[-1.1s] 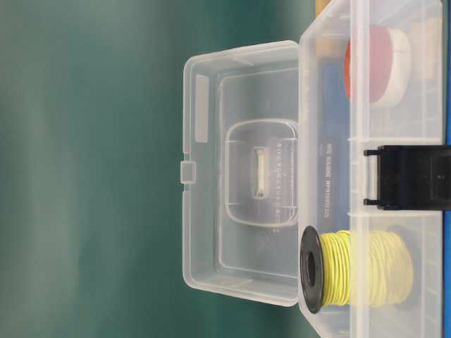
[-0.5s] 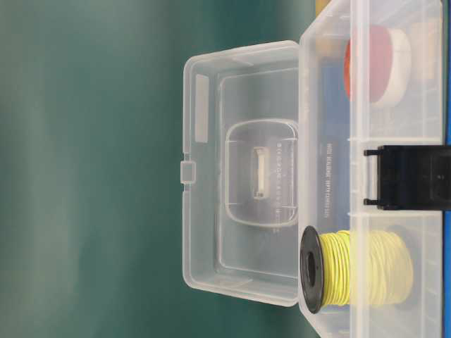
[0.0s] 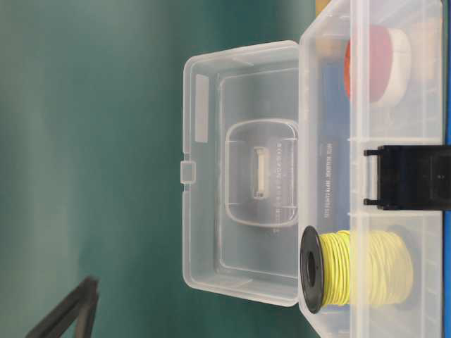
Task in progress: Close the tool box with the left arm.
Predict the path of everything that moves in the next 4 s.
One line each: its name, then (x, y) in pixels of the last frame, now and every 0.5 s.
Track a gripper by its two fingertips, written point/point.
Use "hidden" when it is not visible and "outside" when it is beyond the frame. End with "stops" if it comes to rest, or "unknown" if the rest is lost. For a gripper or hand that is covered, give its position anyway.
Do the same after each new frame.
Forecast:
clear plastic toolbox lid: (242, 173) (242, 173) (241, 173) (233, 173) (243, 173) (293, 173) (302, 173) stops
black robot gripper: (93, 278)/(97, 281) (159, 221)/(162, 223) (201, 209)/(203, 212) (190, 206)/(192, 209) (170, 224)/(174, 229) (190, 278)/(196, 287) (162, 314)/(170, 322) outside outside

